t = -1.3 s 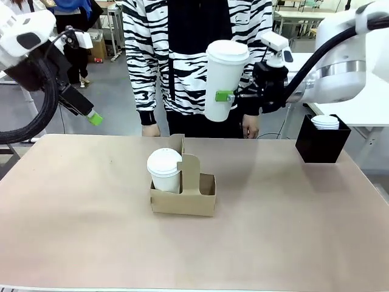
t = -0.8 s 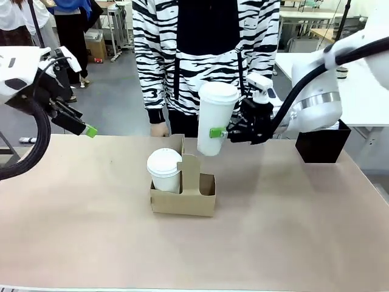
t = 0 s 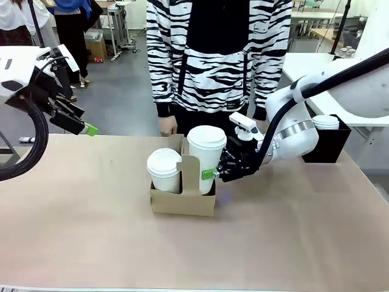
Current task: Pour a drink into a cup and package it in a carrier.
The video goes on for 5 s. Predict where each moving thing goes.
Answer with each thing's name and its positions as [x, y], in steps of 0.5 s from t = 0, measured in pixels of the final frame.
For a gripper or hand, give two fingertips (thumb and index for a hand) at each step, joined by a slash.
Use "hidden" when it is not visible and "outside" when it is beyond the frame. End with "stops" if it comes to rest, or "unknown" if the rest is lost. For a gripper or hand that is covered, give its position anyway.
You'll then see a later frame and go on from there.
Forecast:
white lidded paper cup: [206, 159] [204, 168] [203, 176] [203, 177] [204, 177] [204, 178] [204, 178] [204, 178] [204, 168] [206, 152] [207, 136]
white lidded paper cup: [166, 175] [165, 175] [164, 175] [164, 174] [164, 175] [163, 175] [163, 175] [163, 175] [165, 165] [167, 147] [169, 129]
brown cardboard cup carrier: [183, 182] [182, 183] [181, 183] [182, 182] [182, 183] [182, 184] [182, 184] [182, 184] [182, 174] [183, 158] [183, 142]
hand on the left: [174, 134]/[169, 137] [172, 135]/[166, 139] [169, 135]/[164, 140] [169, 135]/[164, 141] [169, 135]/[164, 140] [169, 134]/[164, 139] [174, 130]/[170, 136] [179, 125]/[177, 131] [185, 119]/[183, 125] [190, 111]/[187, 118] [196, 103]/[191, 110]
hand on the right: [257, 133]/[261, 136] [248, 133]/[252, 137] [239, 134]/[244, 137] outside [239, 133]/[244, 137] [239, 135]/[244, 138] [239, 135]/[244, 138] [239, 136]/[244, 139] [237, 131]/[241, 134] [234, 123]/[237, 127] [230, 115]/[232, 119]
robot's right gripper: [191, 169]/[205, 183] [190, 182]/[205, 195] [190, 187]/[207, 202] [195, 178]/[213, 196] [222, 163]/[239, 180] [289, 157]/[295, 169] [340, 155]/[332, 164] stops

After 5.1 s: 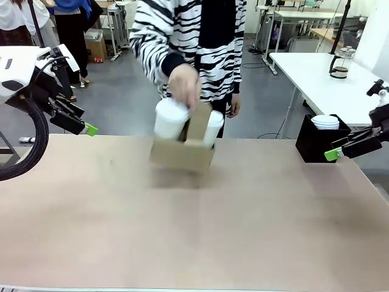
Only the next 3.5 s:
white lidded paper cup: [170, 125] [242, 104] [314, 83] [345, 70] [348, 62] [349, 66] stops
brown cardboard cup carrier: [184, 139] [246, 114] [308, 89] [341, 74] [355, 65] [355, 68] stops
hand on the left: [197, 101]/[192, 109] [262, 79]/[258, 86] [328, 57]/[323, 63] [359, 45]/[357, 49] [367, 40]/[371, 42] [368, 43]/[372, 46] [357, 56]/[360, 61] [340, 75]/[341, 82]

